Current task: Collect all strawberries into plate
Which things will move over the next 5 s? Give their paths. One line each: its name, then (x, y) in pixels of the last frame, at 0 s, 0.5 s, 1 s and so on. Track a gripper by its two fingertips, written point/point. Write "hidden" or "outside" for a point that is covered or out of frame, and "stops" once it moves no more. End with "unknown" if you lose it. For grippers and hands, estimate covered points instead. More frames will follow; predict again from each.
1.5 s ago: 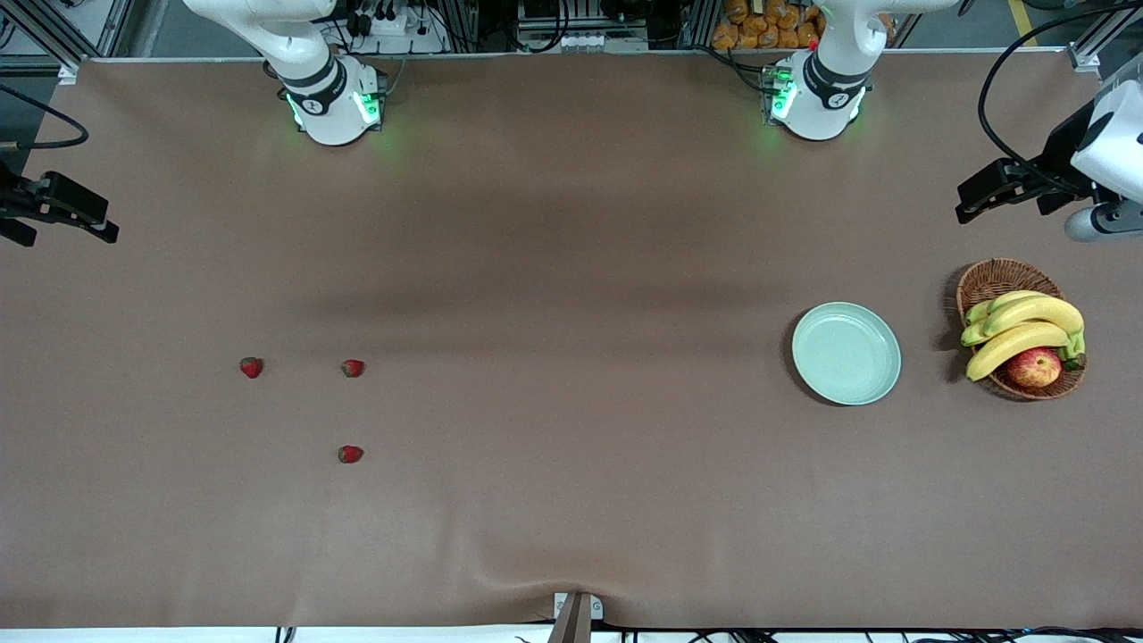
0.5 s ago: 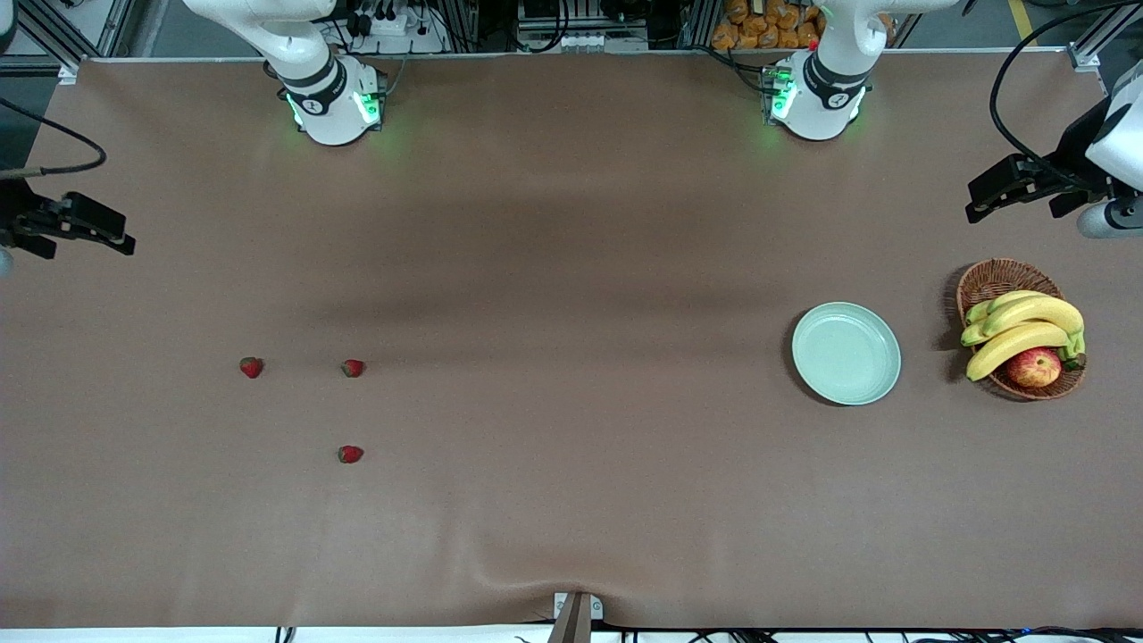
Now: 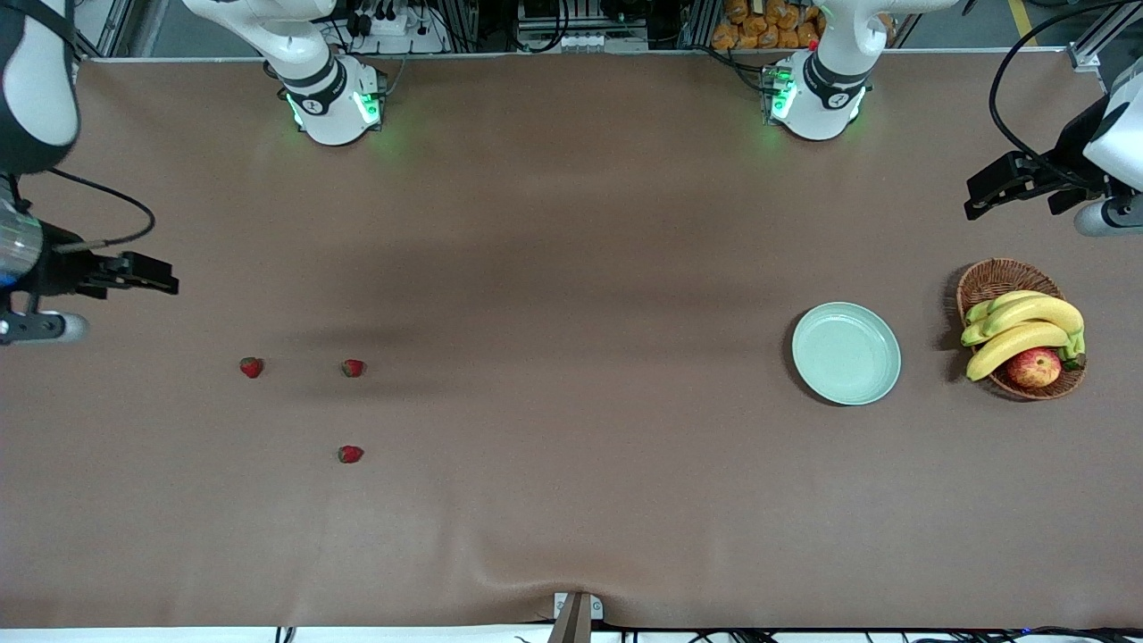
robot's right gripper: (109, 291)/(174, 287) (179, 328)/(237, 321) (229, 342)/(281, 345) (284, 363)/(331, 369) (310, 367)/(355, 376) (327, 361)/(370, 370) (331, 360)/(371, 369) (344, 364)/(359, 367) (374, 380)/(390, 381) (501, 372)/(518, 369) (603, 341)/(618, 334)

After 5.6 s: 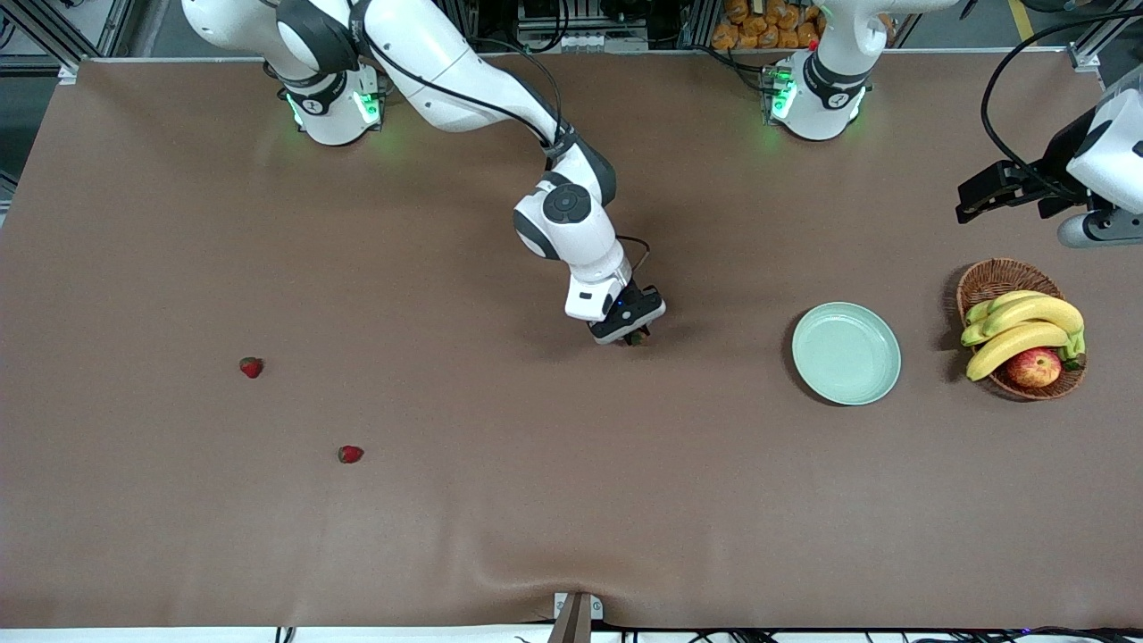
robot's left gripper: (959, 218)/(1036, 211) (960, 218)/(1037, 211) (957, 218)/(1034, 211) (910, 230)/(982, 225) (840, 270)/(904, 269) (747, 300)/(803, 300) (659, 321)/(711, 325) (631, 350)/(680, 356) (631, 350)/(677, 351) (633, 344)/(669, 343) (635, 345)/(665, 344)
robot's right gripper: (629, 341)/(646, 332) (602, 368)/(647, 347) (500, 424)/(552, 414) (398, 445)/(450, 447) (308, 454)/(354, 471) (323, 442)/(359, 469) (324, 438)/(357, 466) (334, 437)/(363, 463) (342, 445)/(355, 458) stops

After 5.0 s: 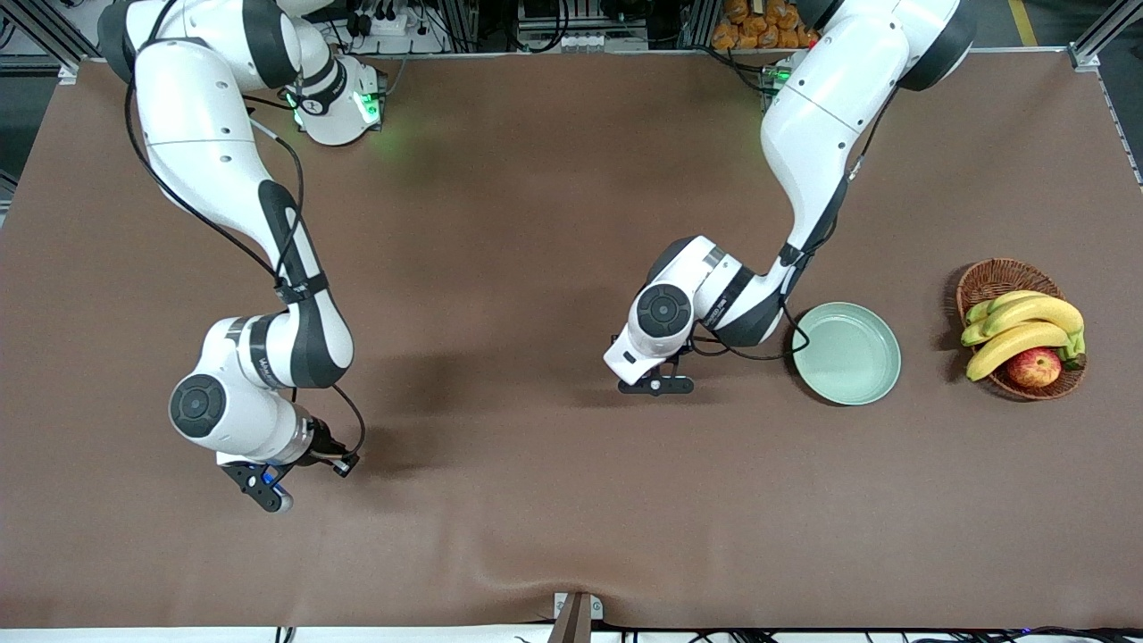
robot's left gripper: (635, 345)/(666, 344) (648, 351)/(663, 350) (715, 363)/(732, 362) (792, 356)/(809, 353) (826, 353)/(842, 349) (821, 357)/(866, 347) (772, 358)/(820, 346) (693, 368)/(742, 357) (605, 399)/(653, 397) (576, 411)/(622, 416) (571, 416)/(614, 423)
robot's right gripper: (340, 450)/(352, 460) (374, 433)/(387, 441) (493, 387)/(509, 391) (603, 348)/(620, 346) (589, 370)/(604, 367) (577, 375)/(606, 368) (531, 400)/(579, 390) (408, 417)/(458, 411) (271, 418)/(324, 411) (198, 403)/(249, 390) (204, 387)/(251, 375)

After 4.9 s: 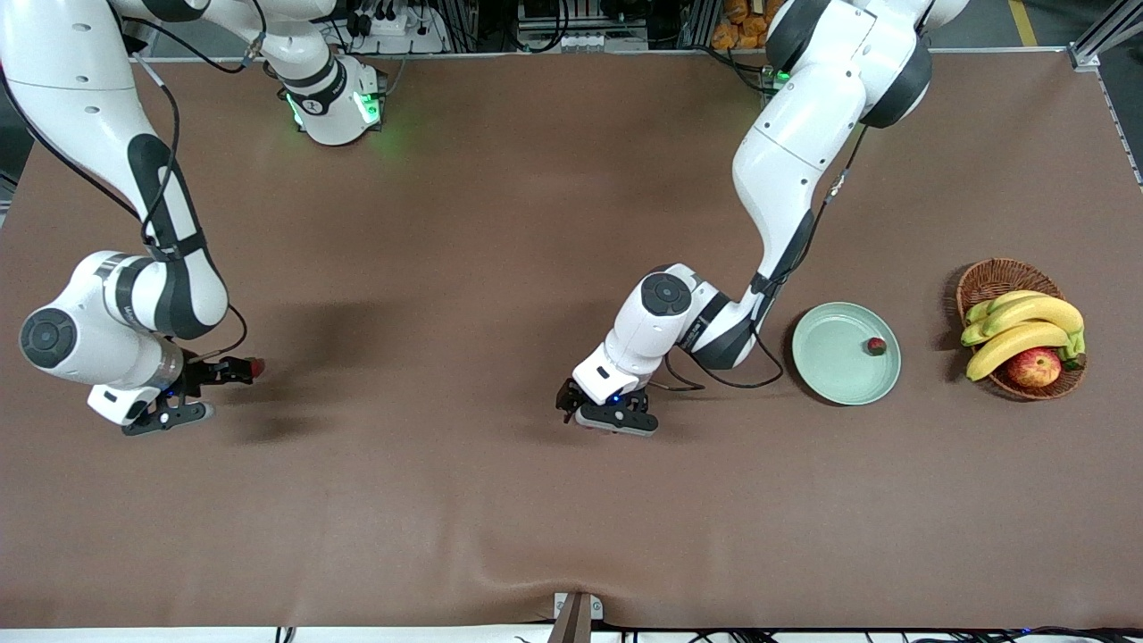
red strawberry: (252, 368) (252, 368) (252, 368) (252, 368) (257, 378) (285, 392) (336, 404) hidden hidden hidden hidden
robot's left gripper: (570, 415)/(615, 422) (570, 415)/(602, 422) (580, 421)/(595, 423) (641, 431)/(658, 432) (738, 403)/(754, 404) (802, 362)/(819, 360) (832, 351)/(848, 348) (835, 352)/(874, 344) (819, 351)/(870, 341) (775, 345)/(824, 332) (749, 342)/(797, 326)
robot's right gripper: (198, 391)/(246, 379) (214, 374)/(259, 363) (219, 367)/(263, 357) (232, 366)/(262, 360) (242, 366)/(257, 363) (272, 399)/(288, 392) (340, 415)/(357, 406) (472, 398)/(488, 390) (546, 387)/(561, 380) (584, 368)/(600, 361) (563, 383)/(606, 367)

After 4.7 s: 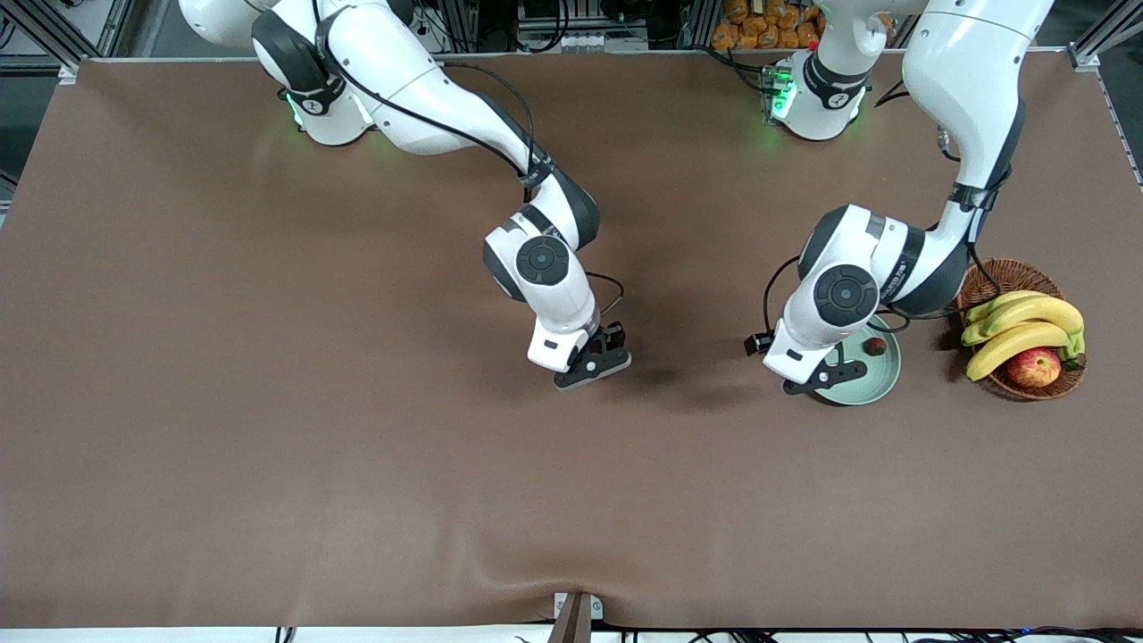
red strawberry: hidden hidden (595, 364) hidden hidden hidden hidden hidden hidden hidden (849, 376)
robot's left gripper: (763, 343)/(811, 329) (716, 342)/(762, 323) (623, 355)/(666, 333) (577, 361)/(613, 345) (585, 359)/(608, 349) (603, 369)/(617, 362) (682, 380)/(698, 373) (771, 365)/(788, 360) (816, 350)/(832, 347) (832, 348)/(851, 346) (836, 360)/(888, 354)
robot's right gripper: (583, 370)/(607, 360) (523, 395)/(574, 380) (409, 399)/(468, 387) (211, 357)/(277, 347) (82, 283)/(157, 277) (50, 236)/(124, 235) (65, 223)/(136, 226) (70, 220)/(140, 224) (71, 223)/(141, 226) (75, 222)/(146, 225) (93, 224)/(164, 224)

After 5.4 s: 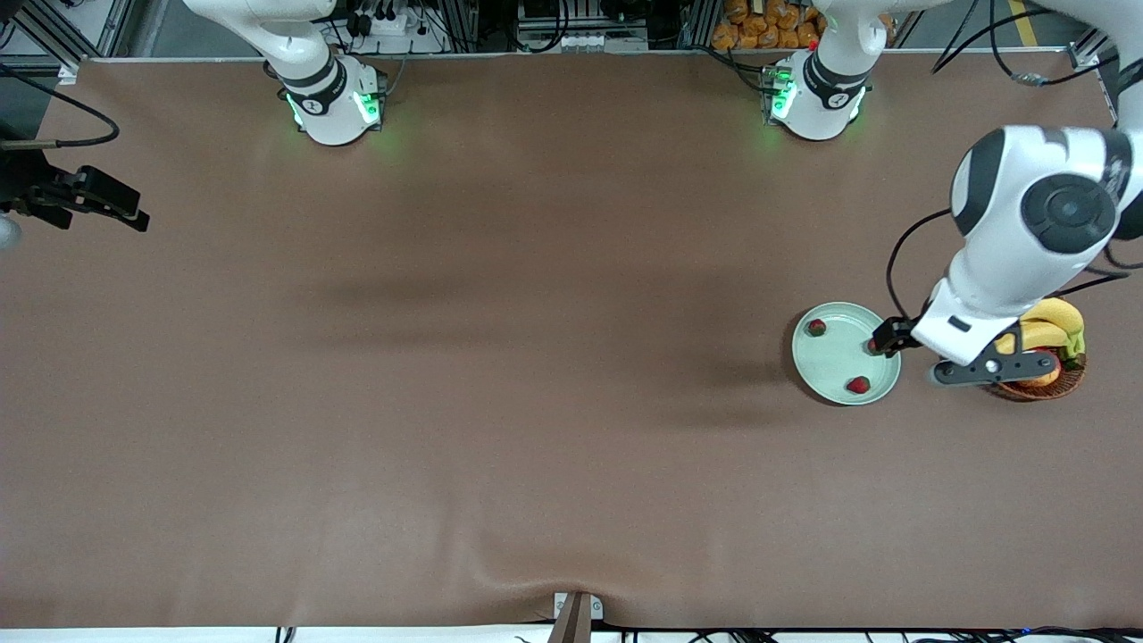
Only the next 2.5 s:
robot's left gripper: (889, 349)/(954, 341) (913, 317)/(983, 307) (923, 299)/(997, 292) (922, 272)/(996, 265) (934, 245)/(1010, 236) (939, 216)/(1017, 208)

